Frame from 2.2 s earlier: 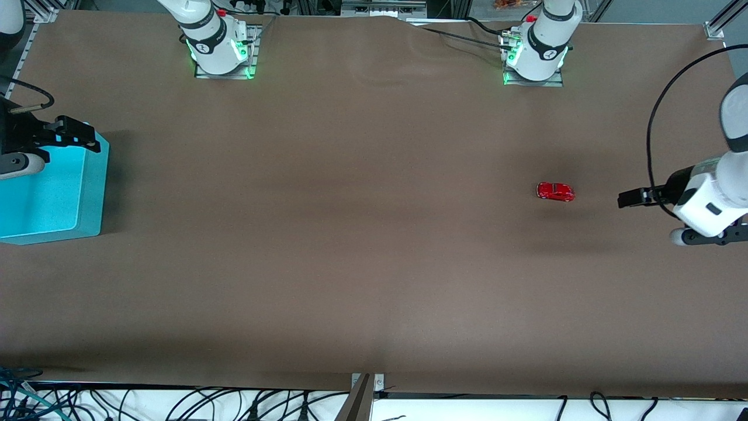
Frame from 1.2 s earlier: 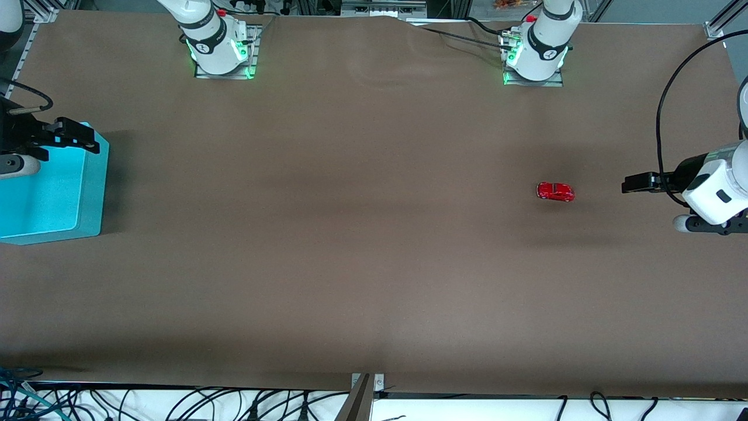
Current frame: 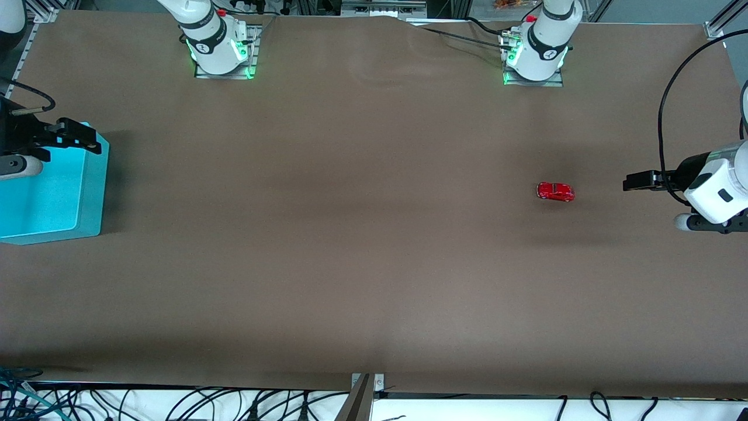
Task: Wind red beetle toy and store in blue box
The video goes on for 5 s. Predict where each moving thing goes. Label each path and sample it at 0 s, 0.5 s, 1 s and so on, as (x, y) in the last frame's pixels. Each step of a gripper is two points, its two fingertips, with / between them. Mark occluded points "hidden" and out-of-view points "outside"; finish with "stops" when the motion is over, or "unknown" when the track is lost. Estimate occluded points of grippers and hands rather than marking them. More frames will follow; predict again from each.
robot's left gripper: (625, 185)/(665, 186) (624, 180)/(663, 181) (621, 178)/(659, 178) (618, 177)/(655, 174) (608, 198)/(636, 175) (593, 211)/(607, 180) (578, 215)/(583, 184) (563, 210)/(565, 180) (559, 205)/(561, 177) (556, 197)/(557, 183) (533, 198)/(534, 184)

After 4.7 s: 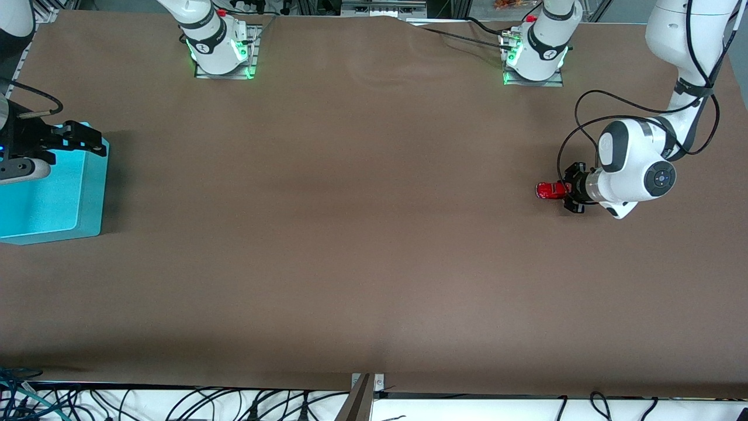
red beetle toy car: (555, 191) (533, 192) (527, 192) (541, 193) (556, 194) (568, 195) (577, 195) (581, 195) (584, 195) (527, 193) (428, 189)
robot's left gripper: (552, 197)/(553, 183) (529, 198)/(530, 184) (531, 198)/(532, 184) (550, 200)/(550, 186) (566, 201)/(566, 187) (574, 201)/(574, 187) (583, 201)/(583, 187) (586, 201)/(586, 187) (585, 207)/(585, 187) (583, 207)/(583, 187) (592, 213)/(592, 192)

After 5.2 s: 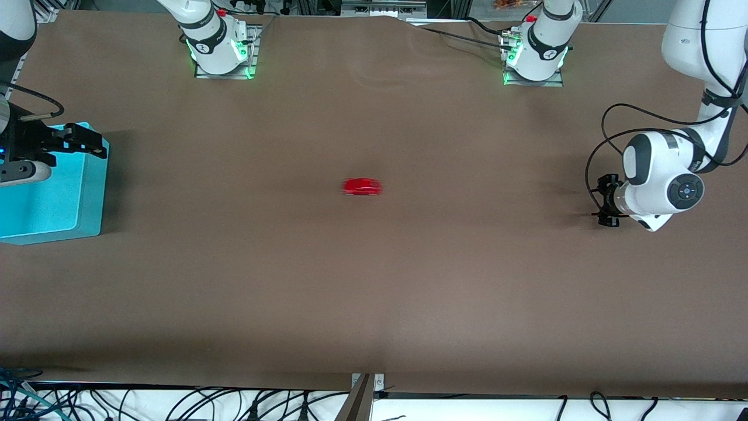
red beetle toy car: (362, 187) (201, 185) (132, 184) stops
robot's left gripper: (594, 216)/(595, 194) (599, 215)/(605, 193) (608, 223)/(626, 198) (618, 230)/(647, 211) (609, 219)/(644, 206) (613, 216)/(651, 206) (615, 210)/(654, 203) (616, 209)/(654, 203) (613, 209)/(652, 203) (607, 212)/(646, 207) (608, 215)/(647, 210)
robot's right gripper: (51, 161)/(100, 153) (52, 161)/(100, 153) (55, 163)/(103, 155) (55, 163)/(103, 155) (60, 166)/(107, 162) (84, 179)/(125, 184) (89, 170)/(126, 179) (101, 164)/(133, 180) (97, 158)/(124, 179) (93, 153)/(113, 177) (102, 155)/(117, 180)

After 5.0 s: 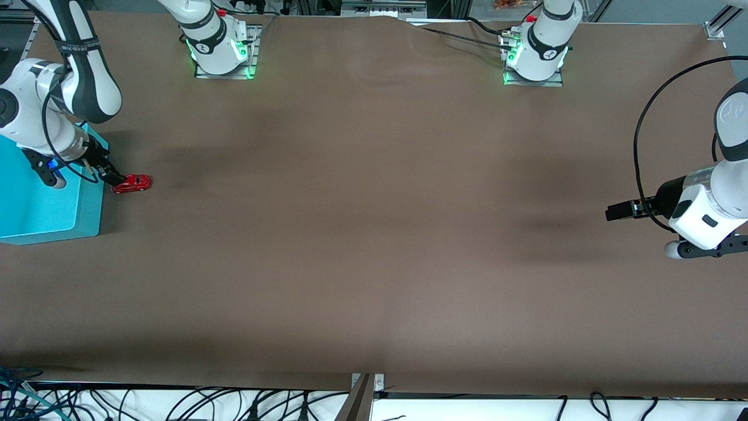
red beetle toy car: (132, 184) (132, 184) (132, 184) (132, 184) (133, 184) (137, 186) (134, 181) (120, 178) (94, 171) (62, 164) (43, 164)
robot's right gripper: (102, 155)/(117, 180) (109, 163)/(121, 188) (114, 167)/(125, 191) (121, 173)/(128, 191) (123, 177)/(128, 191) (131, 177)/(138, 190) (121, 173)/(132, 186) (93, 169)/(111, 177) (58, 164)/(79, 167) (24, 159)/(46, 160) (33, 169)/(53, 170)

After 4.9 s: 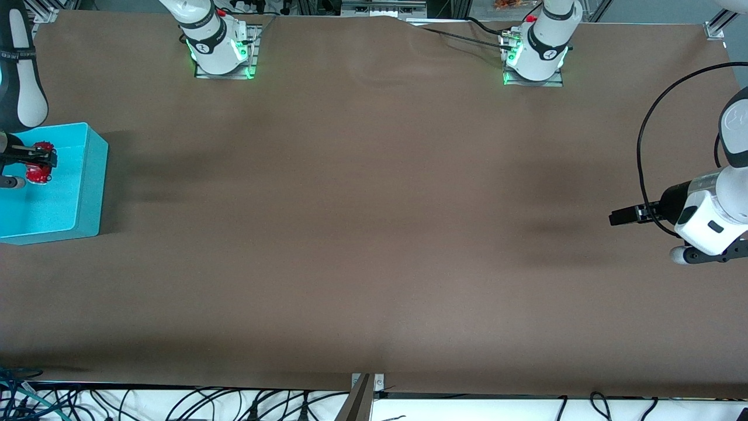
red beetle toy car: (41, 163) (50, 171) (56, 167) (59, 167) stops
robot's right gripper: (31, 168)/(52, 169) (37, 166)/(56, 167) (43, 162)/(61, 164) (43, 165)/(70, 168) (42, 167)/(74, 170) (32, 158)/(65, 162) (27, 155)/(62, 158) outside/(36, 163) outside/(28, 153) outside/(12, 118) outside/(22, 99)

